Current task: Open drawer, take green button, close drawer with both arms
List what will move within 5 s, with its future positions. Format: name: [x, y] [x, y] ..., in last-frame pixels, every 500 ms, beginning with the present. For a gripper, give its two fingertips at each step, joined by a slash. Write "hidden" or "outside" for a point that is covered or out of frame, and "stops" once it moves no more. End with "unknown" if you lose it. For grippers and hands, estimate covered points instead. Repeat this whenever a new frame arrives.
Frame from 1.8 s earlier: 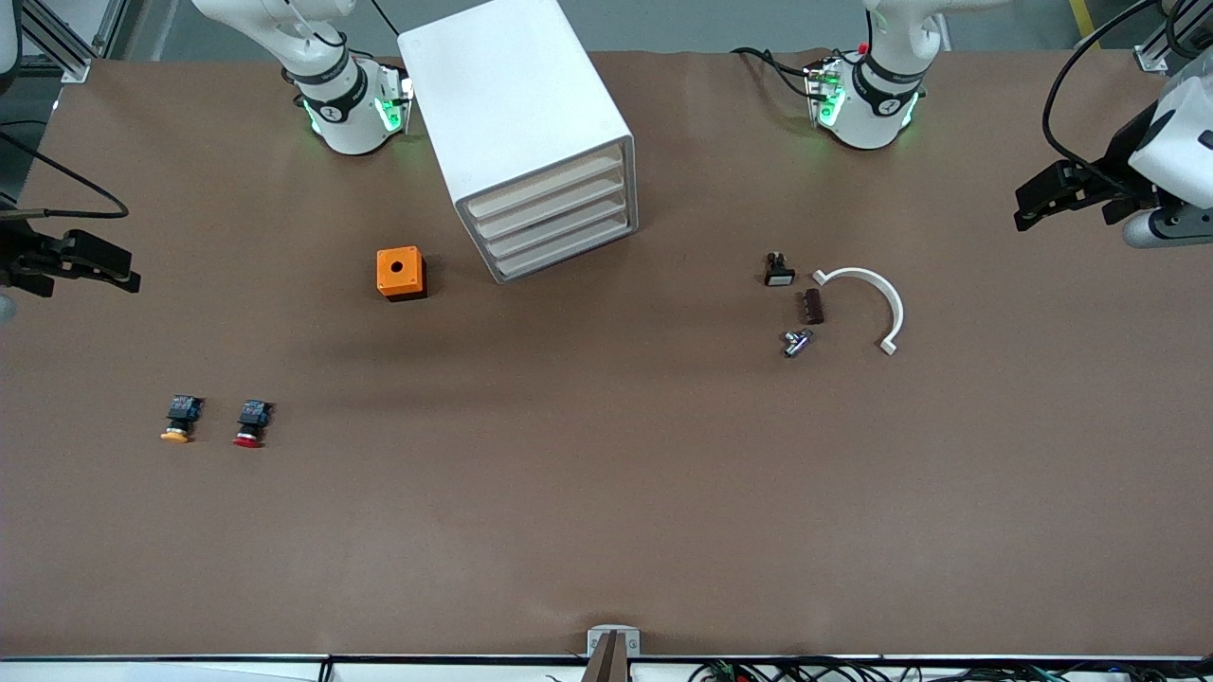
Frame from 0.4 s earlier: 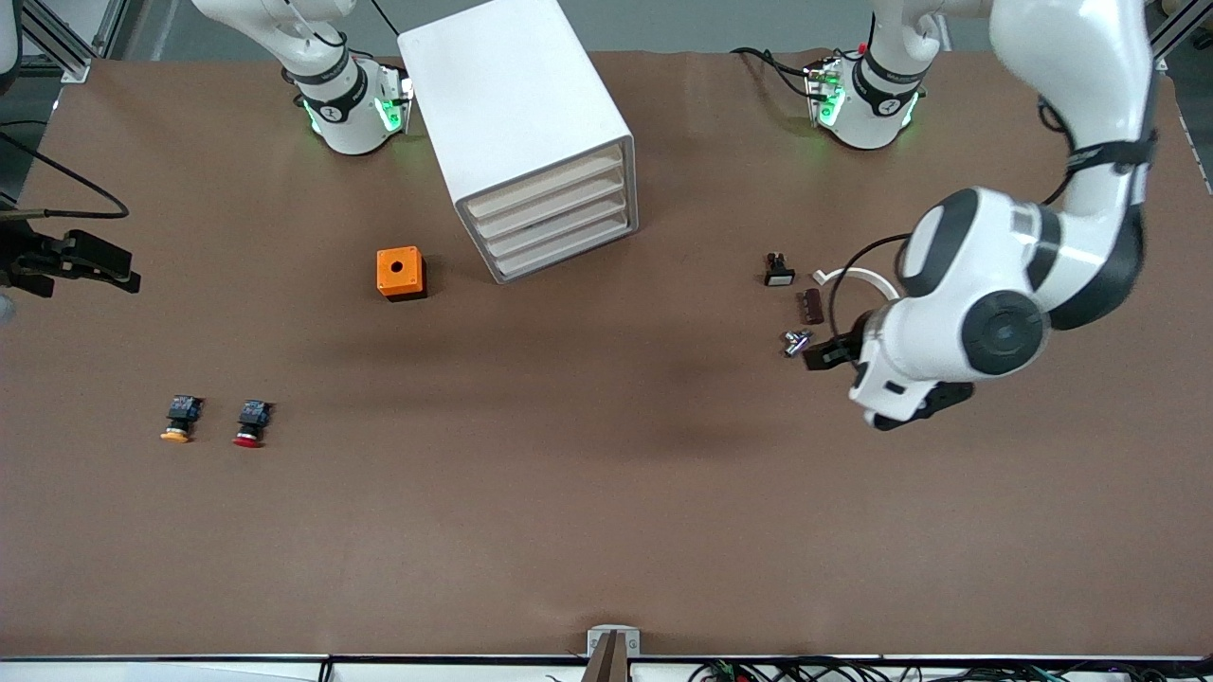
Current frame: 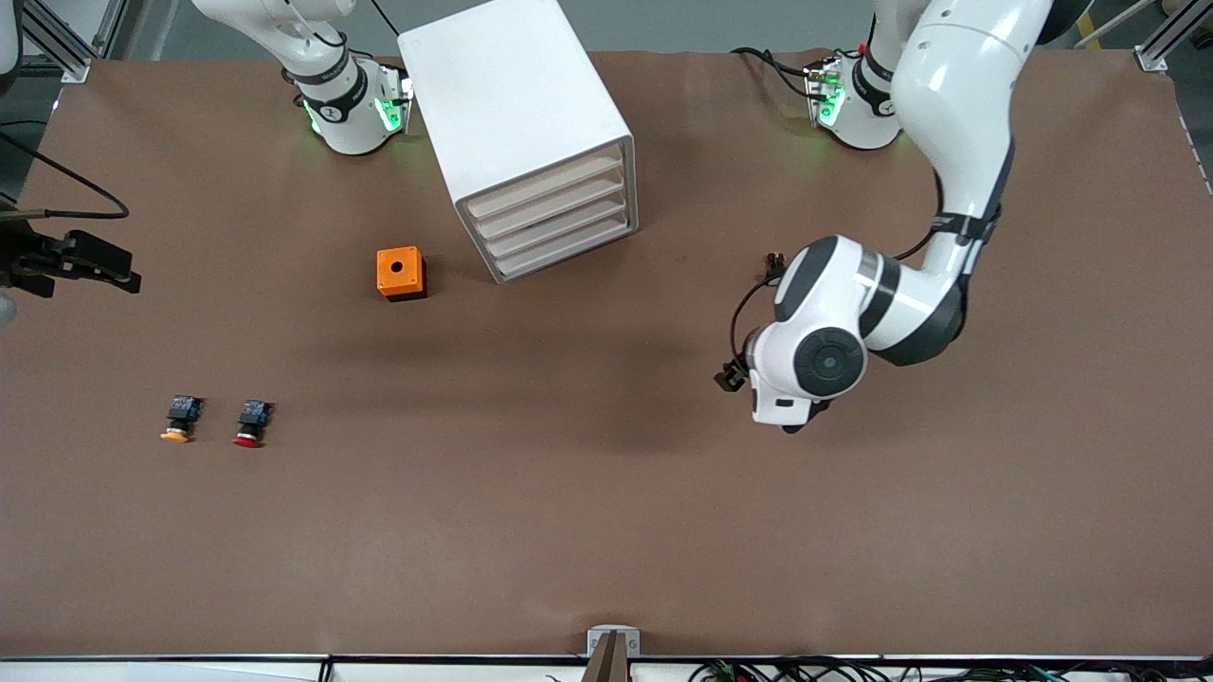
white drawer: [534, 182] [534, 182] [534, 182] [534, 182] [534, 182] [534, 182] [534, 182] [534, 182] [538, 190] [567, 243] [576, 261]
green push button: hidden hidden hidden hidden hidden hidden hidden hidden [548, 224] [578, 272] [586, 291]
robot's left gripper: [726, 366]/[766, 328] [663, 346]/[684, 298] [629, 323]/[639, 274] [618, 296]/[615, 254] [609, 266]/[601, 237] [595, 237]/[588, 213] [584, 226]/[580, 209] [583, 225]/[580, 208] [581, 219]/[580, 214] [620, 284]/[619, 280] [629, 304]/[627, 291]
robot's right gripper: [56, 290]/[136, 286] [63, 291]/[143, 285] [64, 291]/[144, 286] [65, 291]/[144, 286] [65, 291]/[145, 286] [65, 291]/[145, 286] [65, 291]/[145, 286] [72, 292]/[152, 286] [113, 301]/[193, 293] [194, 313]/[270, 311] [340, 268]/[408, 287]

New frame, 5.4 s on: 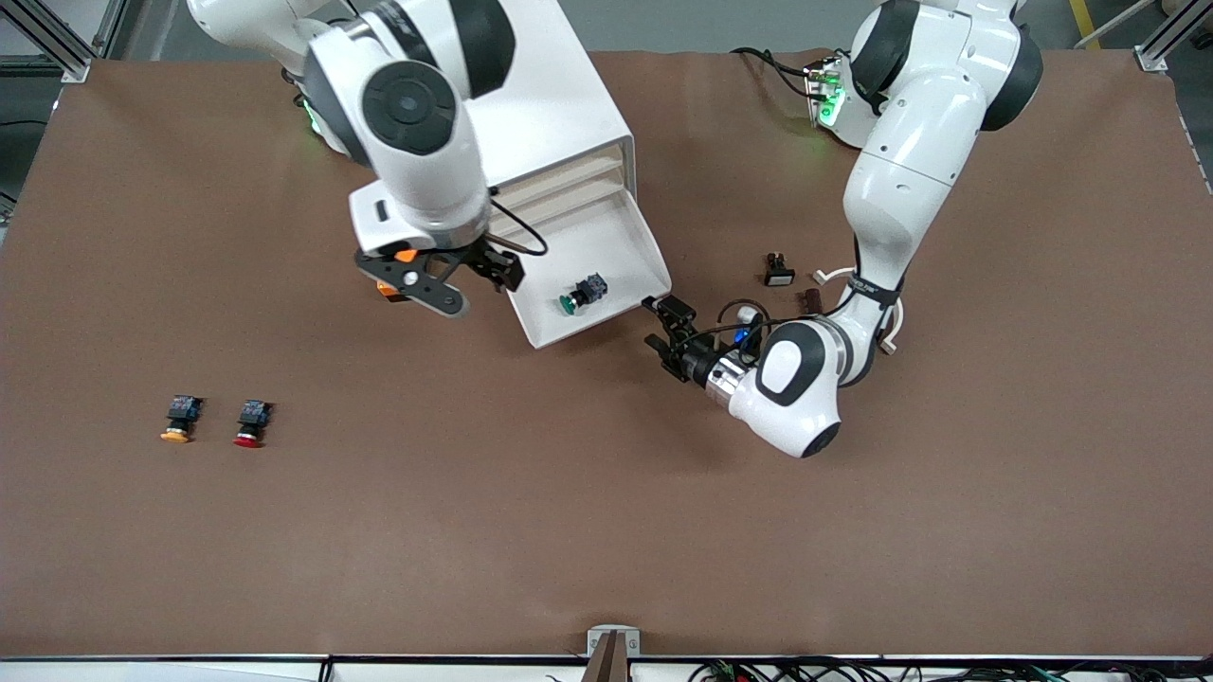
white drawer: [576, 263] [576, 263] [576, 263] [576, 263] [576, 263] [576, 263] [576, 263] [576, 263] [576, 263] [570, 255] [555, 227]
green push button: [584, 294] [584, 294] [584, 294] [584, 294] [584, 294] [584, 294] [581, 294] [541, 308] [414, 350] [330, 392] [302, 415]
robot's left gripper: [646, 334]/[643, 301] [696, 394]/[693, 347] [757, 416]/[758, 359] [787, 401]/[806, 341] [777, 389]/[811, 340] [763, 386]/[799, 339] [735, 382]/[773, 338] [676, 398]/[716, 361] [629, 378]/[673, 350] [585, 342]/[631, 325] [560, 311]/[607, 299]
robot's right gripper: [439, 253]/[498, 283] [524, 269]/[569, 306] [545, 280]/[582, 318] [561, 268]/[594, 307] [562, 271]/[594, 310] [573, 275]/[598, 304] [579, 283]/[594, 300] [548, 290]/[564, 310] [410, 330]/[436, 343] [294, 387]/[321, 392] [297, 410]/[322, 412]

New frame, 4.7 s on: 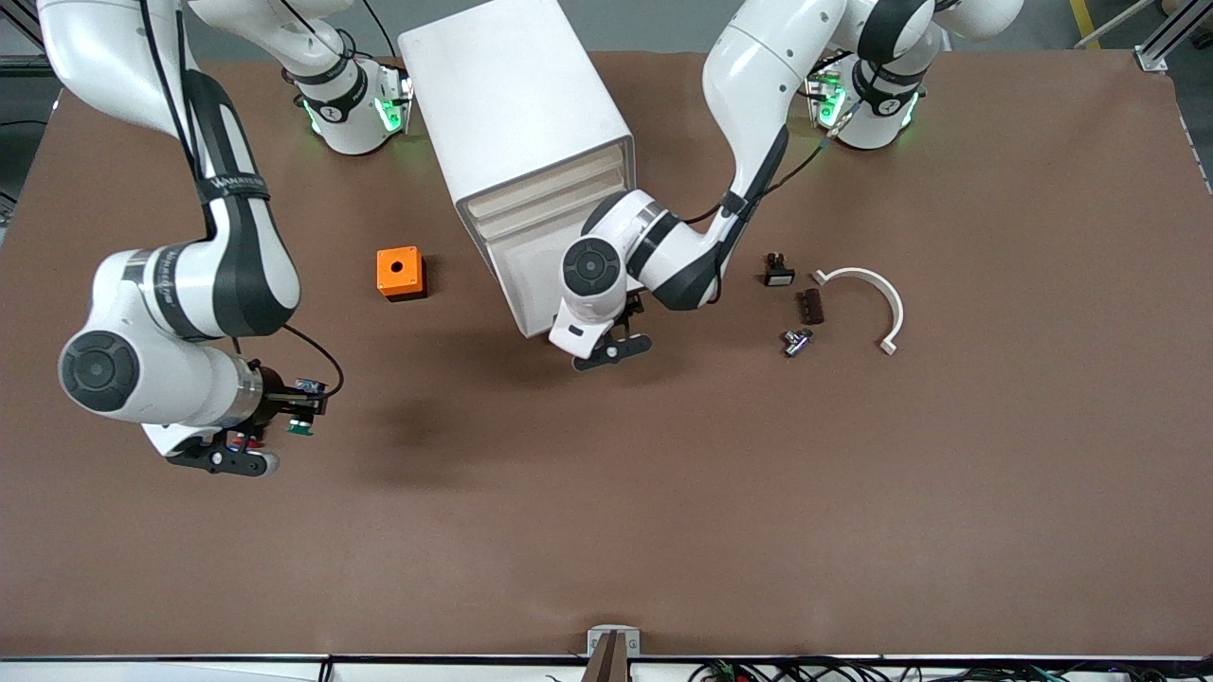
white drawer: [567, 250] [546, 209] [535, 183] stops
green push button: [303, 409] [301, 419] [305, 428] [312, 426] stops
robot's left gripper: [574, 328]/[620, 313] [549, 293]/[595, 281] [533, 264]/[578, 251] [532, 262]/[576, 249] [582, 345]/[630, 322] [688, 382]/[746, 352] [853, 368]/[919, 341] [991, 299]/[1065, 284] [1011, 241]/[1088, 232] [1012, 233]/[1090, 227] [1008, 228]/[1088, 226]
robot's right gripper: [294, 402]/[320, 405] [290, 413]/[316, 415] [294, 422]/[318, 424] [302, 421]/[326, 423] [303, 423]/[326, 425] [300, 423]/[327, 425] [276, 413]/[328, 416] [225, 370]/[287, 372] [169, 318]/[238, 322] [75, 284]/[148, 290] [82, 273]/[155, 276]

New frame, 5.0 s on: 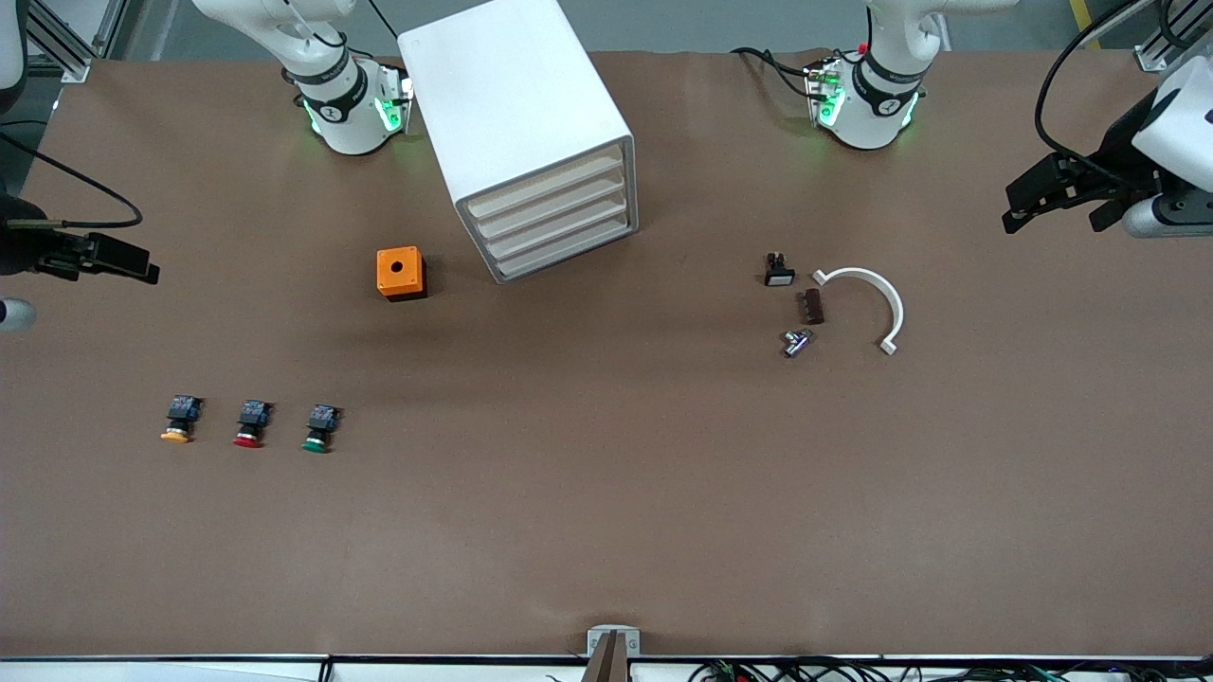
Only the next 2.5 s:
robot's left gripper: [1008, 228]/[1088, 226] [1025, 229]/[1104, 225] [1026, 224]/[1106, 219] stops

